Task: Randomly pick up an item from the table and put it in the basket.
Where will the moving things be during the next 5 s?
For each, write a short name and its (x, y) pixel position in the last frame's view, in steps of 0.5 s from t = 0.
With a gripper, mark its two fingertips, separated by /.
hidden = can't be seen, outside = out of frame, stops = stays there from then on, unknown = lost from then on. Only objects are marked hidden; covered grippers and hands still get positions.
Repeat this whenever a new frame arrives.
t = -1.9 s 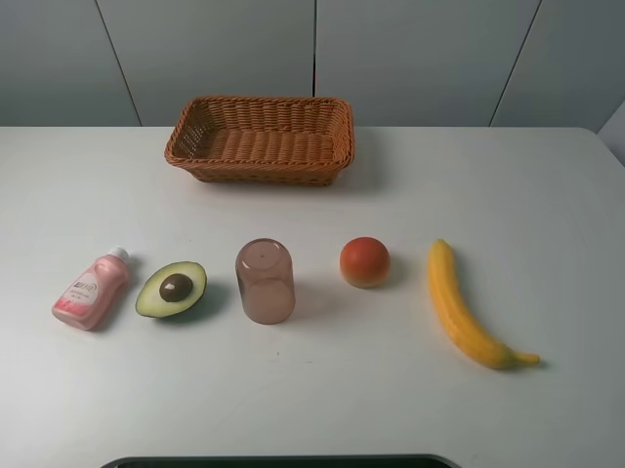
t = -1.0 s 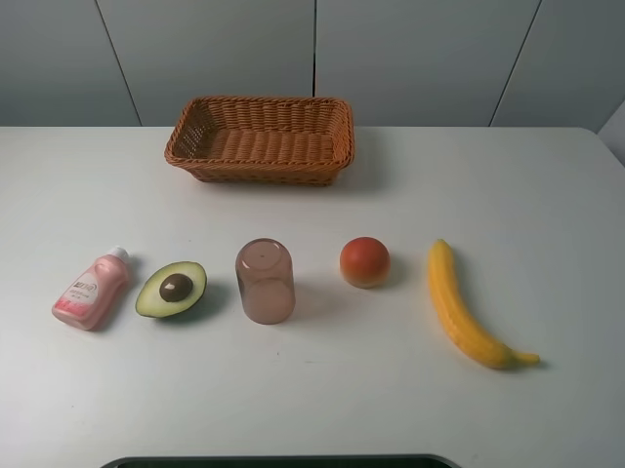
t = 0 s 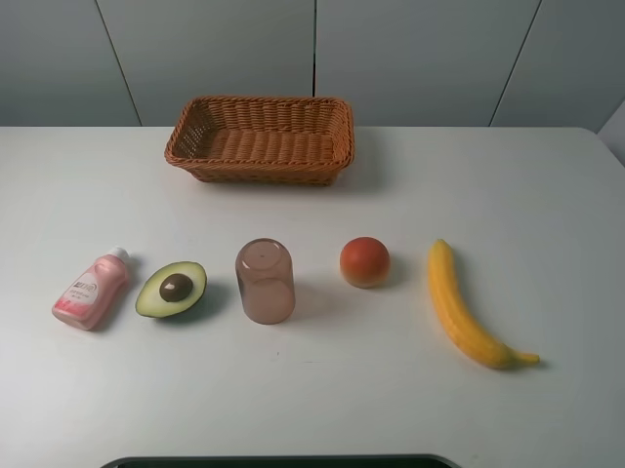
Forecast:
yellow banana: (466, 320) (466, 320) (466, 320) (466, 320) (466, 320) (466, 320) (465, 319) (466, 312) (470, 300) (424, 230) (368, 148)
black robot gripper: outside outside (562, 226)/(611, 218) (487, 268)/(551, 257) (438, 307)/(508, 292) (423, 328)/(489, 310) (426, 327)/(476, 311) (440, 318)/(469, 306) (445, 308)/(475, 296) (397, 244)/(424, 232) (339, 169)/(362, 157)

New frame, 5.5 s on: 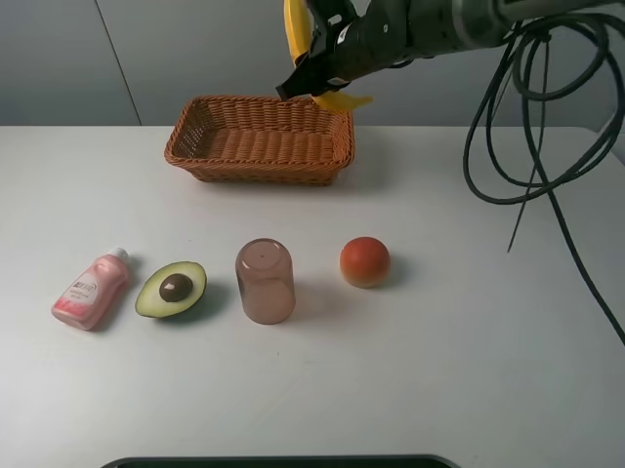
yellow banana: (314, 70) (305, 86) (291, 108) (283, 123) (279, 131) (274, 142) stops
black robot gripper: (284, 97)/(303, 86) (277, 118)/(294, 107) (265, 142)/(282, 129) (257, 157)/(275, 143) (261, 160)/(267, 145) (269, 163)/(253, 144) (284, 98)/(266, 83) (293, 56)/(274, 43) outside outside outside

